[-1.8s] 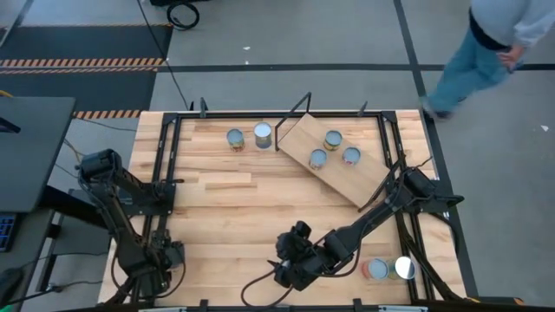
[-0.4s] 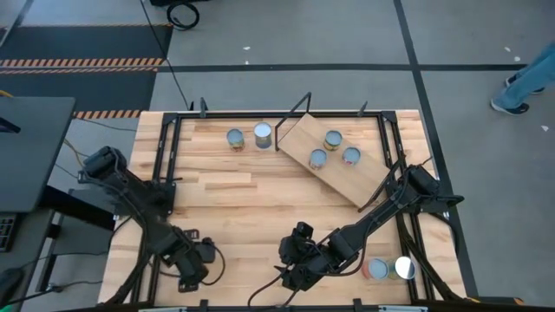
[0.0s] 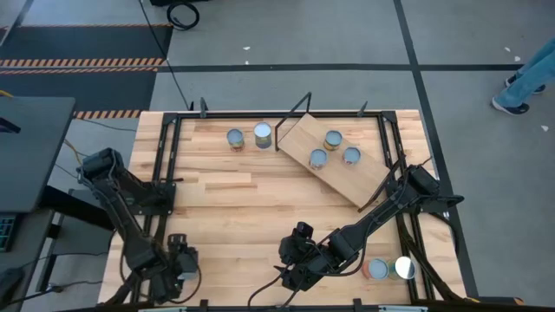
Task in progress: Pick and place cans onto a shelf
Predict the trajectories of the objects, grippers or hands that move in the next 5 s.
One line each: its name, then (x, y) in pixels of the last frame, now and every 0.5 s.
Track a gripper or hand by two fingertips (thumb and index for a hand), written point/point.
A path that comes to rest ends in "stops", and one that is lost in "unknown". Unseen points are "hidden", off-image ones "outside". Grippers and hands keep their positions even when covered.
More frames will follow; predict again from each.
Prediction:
small tin can: (186, 270) (188, 271) hidden hidden hidden hidden (264, 248) (282, 249) stops
robot's left gripper: (187, 257)/(185, 280) (189, 261)/(186, 283) (194, 259)/(190, 280) (232, 248)/(229, 266) (266, 240)/(258, 255) (267, 238)/(258, 257) (246, 240)/(246, 259) (274, 230)/(274, 238) (244, 220)/(246, 225) (234, 217)/(236, 221) (234, 210)/(237, 214)
robot's right gripper: (275, 267)/(282, 243) (274, 267)/(282, 243) (276, 267)/(283, 243) (296, 266)/(302, 240) (306, 270)/(308, 245) (302, 269)/(297, 244) (298, 261)/(294, 237) (299, 261)/(293, 238) (294, 263)/(279, 244) (293, 258)/(276, 243) (295, 254)/(275, 244)

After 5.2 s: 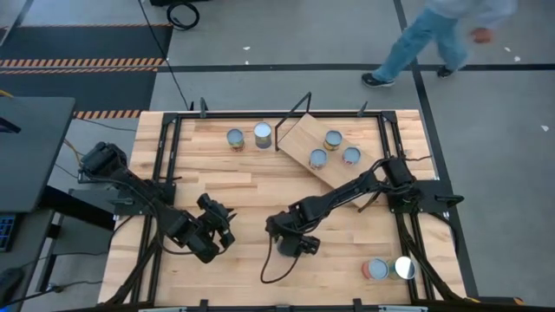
small tin can: (285, 247) hidden hidden hidden (338, 174) stops
hand on the right: (472, 34)/(475, 41) outside (281, 25)/(288, 29) outside (71, 55)/(81, 55) outside outside outside outside outside outside
robot's left gripper: (234, 210)/(237, 214) (234, 209)/(236, 213) (234, 206)/(236, 210) (235, 203)/(237, 207) (235, 202)/(238, 206) (235, 203)/(238, 207) (235, 202)/(238, 206) (238, 209)/(240, 213) (241, 230)/(242, 235) stops
robot's right gripper: (295, 253)/(276, 244) (295, 249)/(281, 239) (329, 208)/(322, 192) (338, 185)/(333, 170) (340, 182)/(335, 166) (342, 182)/(336, 165) (331, 186)/(326, 166) (340, 252)/(332, 229) (374, 278)/(367, 255) (383, 283)/(373, 258) (382, 280)/(372, 259)

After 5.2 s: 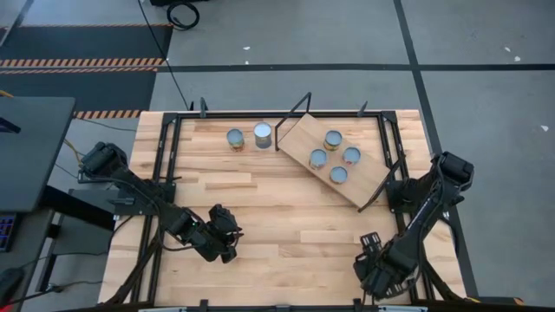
can with red and green label: hidden hidden hidden hidden hidden (364, 154) (365, 155) (366, 156) (369, 161) (372, 167) (375, 167)
robot's right gripper: (379, 278)/(371, 260) (350, 227)/(352, 208) (349, 179)/(359, 165) (350, 158)/(363, 147) (353, 153)/(366, 145) (358, 158)/(371, 149) (359, 160)/(372, 151) (358, 158)/(371, 150) (359, 163)/(373, 157) (363, 167)/(378, 162) (366, 165)/(383, 160)

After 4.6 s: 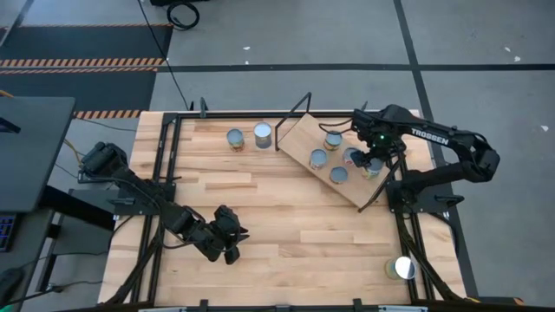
robot's left gripper: (248, 232)/(249, 236) (248, 232)/(249, 236) (251, 232)/(253, 237) (254, 234)/(256, 238) (246, 202)/(248, 207) (244, 153)/(250, 163) (241, 122)/(251, 136) (233, 125)/(241, 140) (234, 130)/(240, 145) (236, 133)/(242, 147) (238, 140)/(242, 150)
robot's right gripper: (364, 168)/(380, 162) (367, 163)/(384, 158) (356, 158)/(368, 148) (361, 254)/(363, 234) (327, 258)/(327, 235) (298, 197)/(298, 175) (325, 186)/(326, 164) (326, 173)/(328, 151) (327, 172)/(329, 150) (327, 169)/(330, 148) (317, 159)/(321, 140)

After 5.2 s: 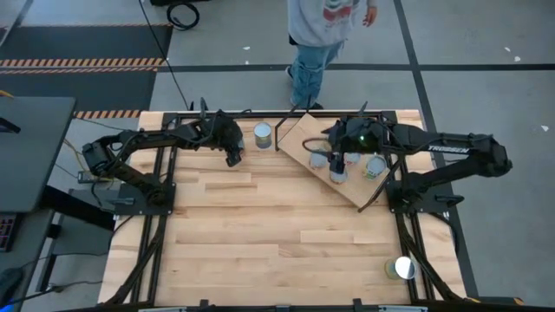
can with green and orange label: (236, 146) (237, 147) (238, 162) (236, 158) (236, 158) (236, 158) (242, 161) (268, 182) (279, 196) (290, 210) (293, 212)
hand on the right: (364, 20)/(365, 26) (369, 19)/(371, 25) (382, 13)/(383, 19) outside outside outside outside outside outside outside outside
robot's left gripper: (239, 141)/(242, 151) (239, 144)/(242, 151) (244, 160)/(246, 168) (255, 177)/(256, 187) (228, 148)/(234, 164) (232, 147)/(237, 164) (235, 148)/(240, 164) (268, 173)/(268, 188) (293, 203)/(289, 219) (292, 202)/(288, 221) (266, 191)/(265, 211)
robot's right gripper: (316, 151)/(321, 132) (317, 140)/(321, 122) (316, 156)/(318, 137) (314, 191)/(313, 172) (310, 196)/(309, 177) (309, 189)/(309, 171) (309, 190)/(308, 172) (308, 196)/(306, 177) (308, 220)/(302, 202) (301, 224)/(295, 204) (293, 224)/(286, 203)

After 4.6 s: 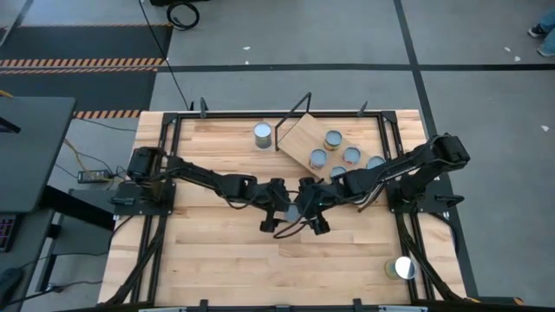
can with green and orange label: (292, 213) (293, 212) (297, 208) (329, 192) (359, 179) (358, 185) stops
robot's left gripper: (291, 201)/(287, 220) (260, 187)/(260, 207) (245, 168)/(253, 184) (240, 159)/(249, 175) (240, 159)/(250, 175) (240, 159)/(250, 175) (240, 159)/(250, 175) (240, 159)/(250, 176) (241, 154)/(250, 170) (247, 117)/(254, 132) (258, 120)/(261, 135)
robot's right gripper: (300, 223)/(294, 202) (293, 224)/(287, 203) (292, 219)/(288, 203) (338, 192)/(341, 175) (354, 179)/(365, 167) (354, 185)/(366, 174) (353, 188)/(367, 175) (347, 175)/(360, 160) (295, 139)/(305, 118) (287, 124)/(297, 104) (296, 131)/(305, 112)

